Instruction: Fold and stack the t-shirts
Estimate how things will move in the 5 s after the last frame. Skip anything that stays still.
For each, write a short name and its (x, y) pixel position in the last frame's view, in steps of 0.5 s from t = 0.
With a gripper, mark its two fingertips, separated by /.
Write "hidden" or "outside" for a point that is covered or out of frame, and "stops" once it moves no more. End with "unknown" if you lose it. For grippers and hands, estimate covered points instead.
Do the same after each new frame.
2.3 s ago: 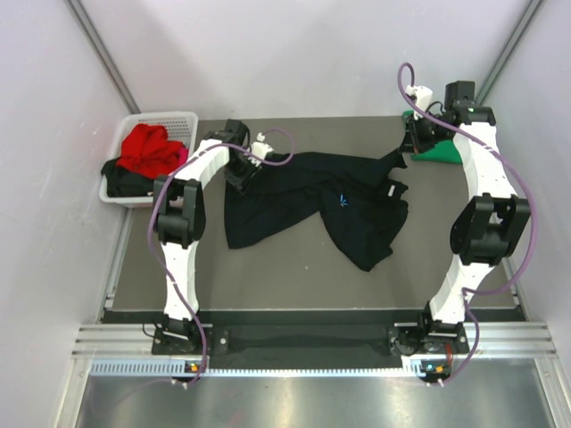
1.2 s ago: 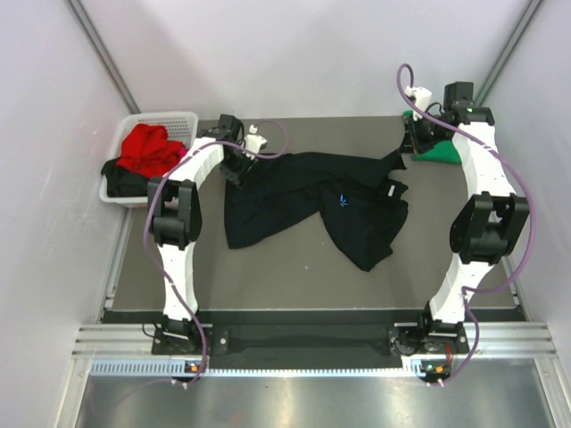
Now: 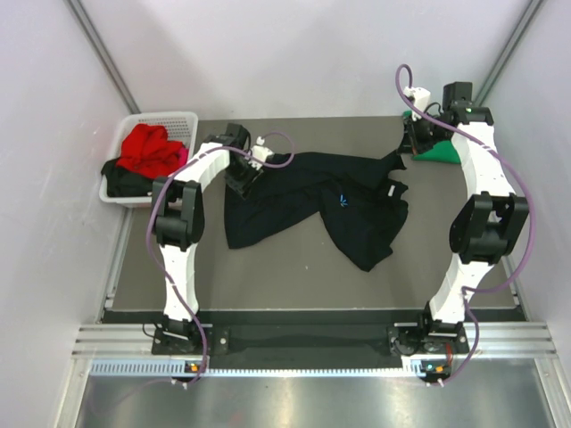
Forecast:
black t-shirt with blue star logo: (322, 198) (322, 198) (322, 197) (324, 190) (333, 170) (339, 177) (321, 230) (337, 243) (331, 248) (319, 241) (316, 218)
robot's left gripper: (241, 194)/(246, 198) (241, 197)/(244, 199) (242, 199)/(242, 199) (231, 162)/(231, 162) (195, 94)/(195, 94) (129, 75)/(129, 75) (52, 74)/(52, 74) (144, 96)/(144, 96) (216, 166)/(216, 166) (219, 144)/(219, 144) (212, 130)/(212, 130)
robot's right gripper: (398, 152)/(398, 152) (398, 153)/(398, 153) (397, 153)/(397, 153) (420, 129)/(420, 129) (483, 66)/(483, 66) (569, 79)/(569, 79) outside outside (406, 120)/(406, 120) (384, 115)/(384, 115) (391, 86)/(391, 86)

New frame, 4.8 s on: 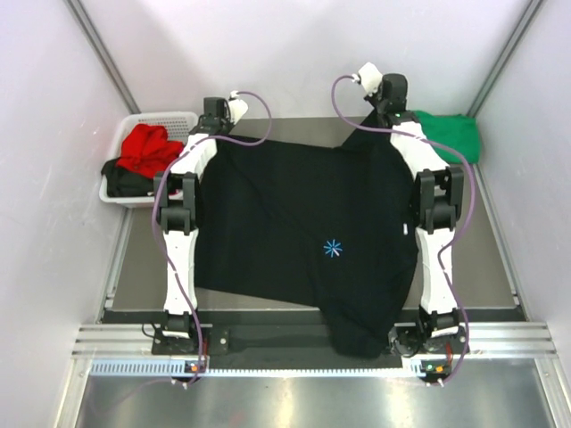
black t-shirt with blue star logo: (315, 225) (316, 209) (317, 199) (317, 198) (317, 210) (317, 214) (317, 217) stops
robot's left gripper: (213, 132)/(213, 132) (213, 124)/(213, 124) (211, 107)/(211, 107) (212, 101)/(212, 101) (212, 123)/(212, 123) (208, 133)/(208, 133) (209, 153)/(209, 153) (206, 164)/(206, 164) (204, 172)/(204, 172) (199, 142)/(202, 145) (212, 155)/(212, 155)
robot's right gripper: (389, 97)/(389, 97) (401, 67)/(401, 67) (407, 69)/(407, 69) (409, 68)/(409, 68) (408, 105)/(408, 105) (408, 133)/(408, 133) (407, 147)/(407, 147) (402, 164)/(402, 164) (398, 176)/(398, 176) (388, 177)/(388, 177) (385, 173)/(385, 173)

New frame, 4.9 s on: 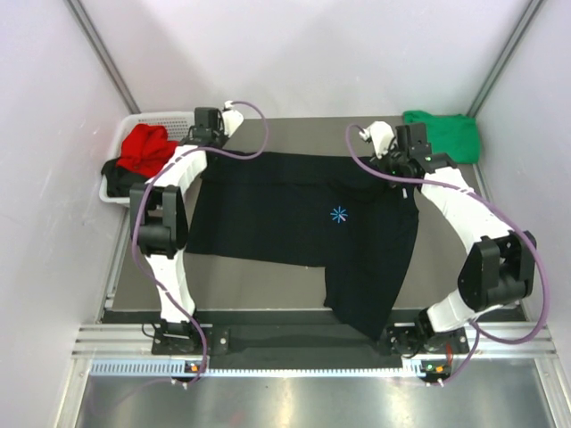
robot's left gripper: (208, 146)/(209, 147) (213, 171)/(213, 171) stops
robot's right gripper: (386, 175)/(386, 175) (390, 156)/(390, 156) (384, 165)/(397, 156) (353, 202)/(357, 196) (357, 199)/(361, 194) (362, 174)/(368, 167) (361, 178)/(367, 170) (360, 195)/(365, 188) (362, 192)/(368, 184) (366, 193)/(371, 186) (369, 190)/(369, 189)

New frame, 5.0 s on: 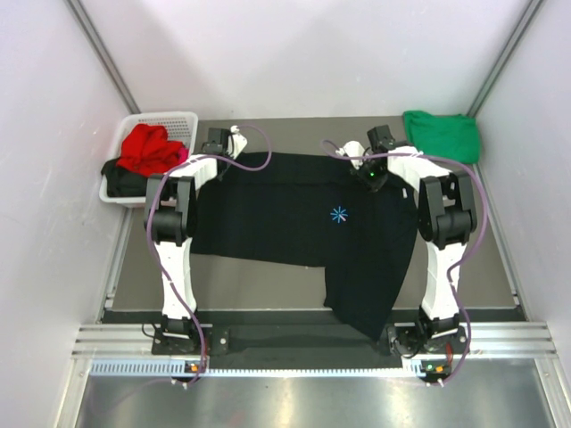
black t-shirt with blue star logo: (317, 219) (317, 219) (317, 219) (317, 219) (317, 219) (318, 219) (322, 216) (326, 212) stops
robot's left gripper: (211, 171)/(211, 171) (211, 171)/(211, 171) (211, 171)/(211, 171) (211, 171)/(211, 171) (209, 164)/(209, 164) (207, 163)/(207, 163) (201, 161)/(201, 161) (203, 155)/(203, 155) (220, 147)/(220, 147) (223, 164)/(223, 164) (227, 170)/(227, 170)
robot's right gripper: (369, 190)/(369, 189) (355, 186)/(355, 186) (343, 206)/(344, 206) (342, 195)/(349, 187) (393, 180)/(402, 176) (396, 171)/(399, 170) (404, 161)/(404, 161) (404, 156)/(415, 150) (407, 182)/(416, 176) (396, 202)/(404, 197) (391, 202)/(396, 200)

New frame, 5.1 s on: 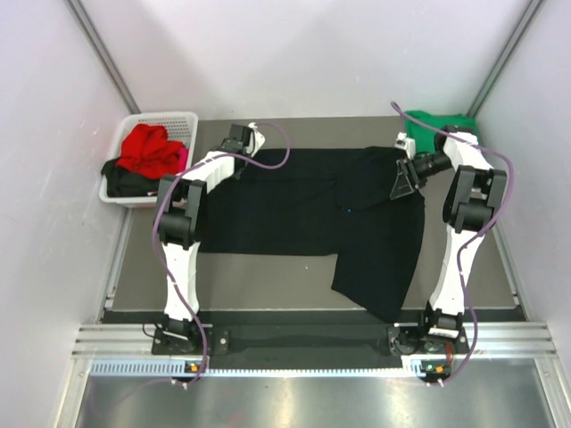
robot's right gripper: (391, 198)/(396, 196) (393, 180)/(397, 177) (400, 198)/(406, 194) (399, 208)/(404, 205) (390, 201)/(395, 198) (396, 180)/(401, 176) (397, 198)/(403, 194) (395, 209)/(402, 206) (392, 210)/(399, 208) (379, 210)/(384, 207) (392, 194)/(398, 188)

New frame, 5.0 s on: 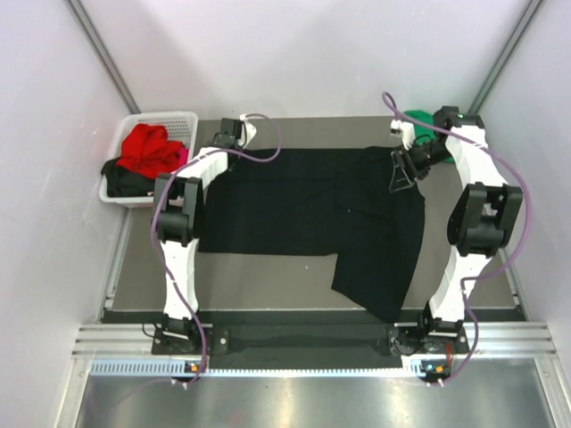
robot's left gripper: (218, 161)/(218, 161) (213, 160)/(213, 160) (210, 162)/(210, 162) (198, 167)/(198, 167) (222, 152)/(222, 152) (221, 160)/(221, 160) (210, 157)/(210, 157) (195, 111)/(201, 113) (210, 164)/(216, 166) (210, 176)/(216, 179) (211, 180)/(217, 182)
robot's right gripper: (391, 191)/(398, 186) (390, 166)/(400, 161) (385, 166)/(396, 160) (379, 161)/(389, 152) (379, 161)/(389, 152) (380, 160)/(391, 151) (376, 152)/(390, 140) (389, 127)/(408, 110) (398, 179)/(409, 163) (410, 270)/(402, 250) (395, 296)/(383, 280)

